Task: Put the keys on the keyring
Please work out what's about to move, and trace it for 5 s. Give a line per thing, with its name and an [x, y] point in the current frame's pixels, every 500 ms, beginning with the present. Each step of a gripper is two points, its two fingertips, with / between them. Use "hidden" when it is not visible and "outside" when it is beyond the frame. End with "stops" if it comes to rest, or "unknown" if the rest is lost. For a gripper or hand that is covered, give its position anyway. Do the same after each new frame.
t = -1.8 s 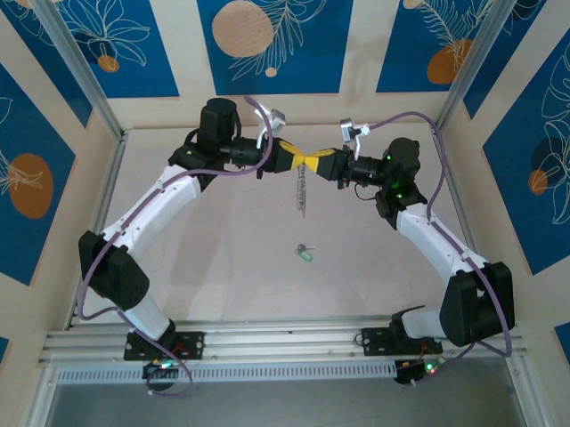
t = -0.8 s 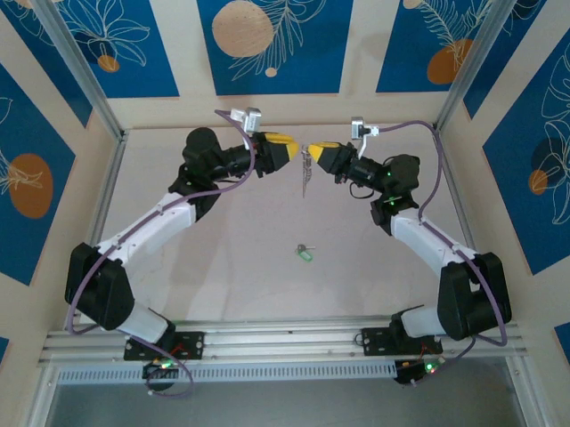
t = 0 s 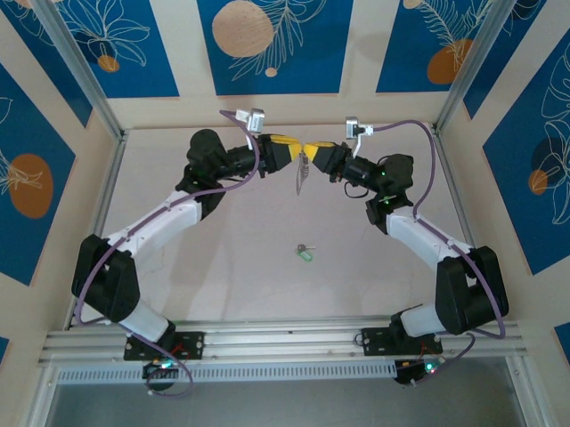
metal key holder with rings: [302, 171] [302, 173] [304, 182] [302, 187] [299, 185] [300, 185] [305, 184] [306, 174] [302, 170] stops
robot's left gripper: [299, 143]/[301, 147] [303, 147]/[303, 147] [306, 155]/[306, 155] [304, 160]/[304, 160] [305, 162]/[305, 163] [306, 162]/[306, 163] [298, 150]/[302, 158] [292, 146]/[297, 154] [296, 142]/[300, 148] stops
robot's right gripper: [305, 146]/[305, 146] [305, 146]/[305, 145] [326, 145]/[328, 141] [318, 161]/[319, 155] [310, 161]/[310, 156] [307, 160]/[307, 160] [309, 156]/[309, 156] [311, 143]/[311, 142] [307, 141]/[307, 141] stops

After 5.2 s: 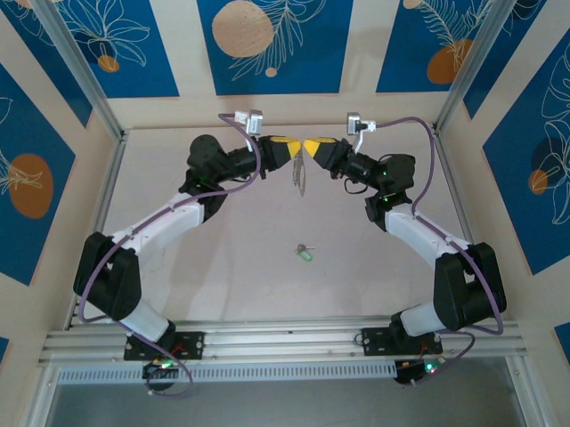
metal key holder with rings: [299, 171] [302, 174] [301, 182] [301, 186] [301, 187] [302, 188] [303, 185] [304, 179] [305, 174] [303, 171] [304, 167]
robot's left gripper: [300, 144]/[300, 144] [303, 146]/[303, 146] [303, 153]/[303, 154] [303, 162]/[303, 162] [304, 163]/[304, 163] [304, 160]/[304, 161] [292, 145]/[298, 156] [293, 139]/[298, 147] [298, 135]/[301, 141] [300, 135]/[301, 138] [302, 138]/[303, 139]
robot's right gripper: [305, 142]/[305, 142] [317, 142]/[318, 140] [325, 159]/[327, 152] [317, 165]/[318, 158] [308, 164]/[309, 158] [306, 159]/[306, 159] [310, 151]/[310, 150] [311, 143]/[311, 143] stops

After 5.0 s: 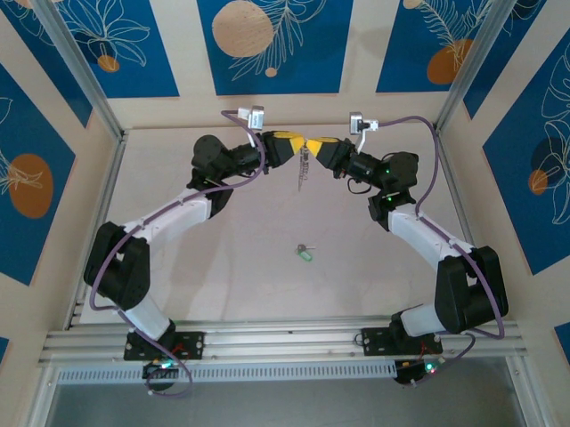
metal key holder with rings: [304, 167] [304, 172] [301, 179] [300, 185] [300, 188] [300, 188] [302, 186] [301, 184] [305, 174] [301, 170] [300, 171]
robot's left gripper: [302, 138]/[303, 139] [307, 143]/[307, 143] [307, 147]/[307, 147] [305, 158]/[305, 158] [305, 160]/[305, 160] [305, 159]/[305, 160] [306, 156]/[306, 156] [296, 145]/[301, 153] [290, 142]/[294, 148] [296, 138]/[297, 144] [296, 139]/[297, 144]
robot's right gripper: [308, 142]/[308, 141] [315, 142]/[316, 139] [324, 158]/[326, 151] [320, 158]/[321, 151] [310, 162]/[311, 156] [307, 160]/[307, 160] [306, 158]/[306, 158] [306, 159]/[306, 158] [312, 146]/[312, 146] [307, 144]/[307, 143] [307, 143]/[307, 143]

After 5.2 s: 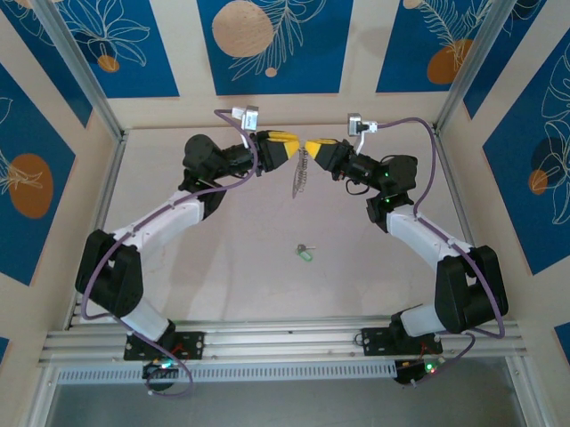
robot's left gripper: [296, 138]/[297, 143] [299, 141]/[300, 144] [303, 142]/[303, 142] [308, 146]/[309, 146] [307, 151]/[307, 151] [306, 158]/[306, 158] [306, 154]/[306, 154] [284, 138]/[288, 147] [293, 137]/[295, 144] [302, 142]/[303, 148] [303, 140]/[305, 146]
robot's right gripper: [306, 143]/[306, 143] [307, 143]/[307, 143] [307, 141]/[307, 141] [330, 142]/[331, 137] [322, 154]/[323, 147] [310, 157]/[311, 152] [309, 152]/[309, 152] [315, 147]/[315, 146] stops

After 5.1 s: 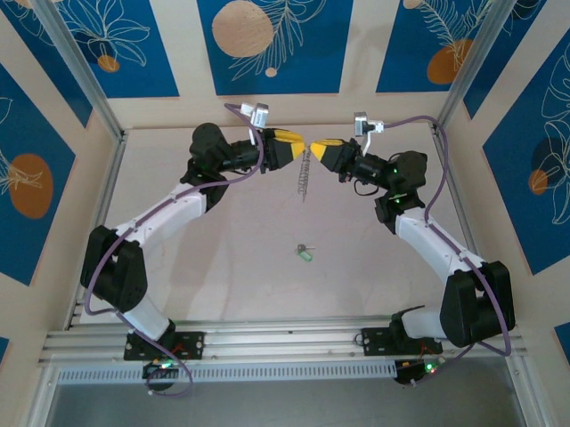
robot's left gripper: [303, 140]/[305, 146] [304, 139]/[306, 146] [308, 139]/[310, 145] [312, 142]/[312, 144] [312, 139]/[312, 143] [312, 139]/[312, 142] [313, 142]/[313, 142] [315, 152]/[315, 152] stops
robot's right gripper: [312, 145]/[312, 145] [314, 144]/[314, 143] [314, 144]/[314, 143] [314, 143]/[314, 143] [315, 144]/[315, 144] [316, 143]/[316, 143] [316, 144]/[316, 143] [337, 146]/[339, 140] [324, 157]/[325, 151] [318, 154]/[319, 150] [316, 152]/[316, 151]

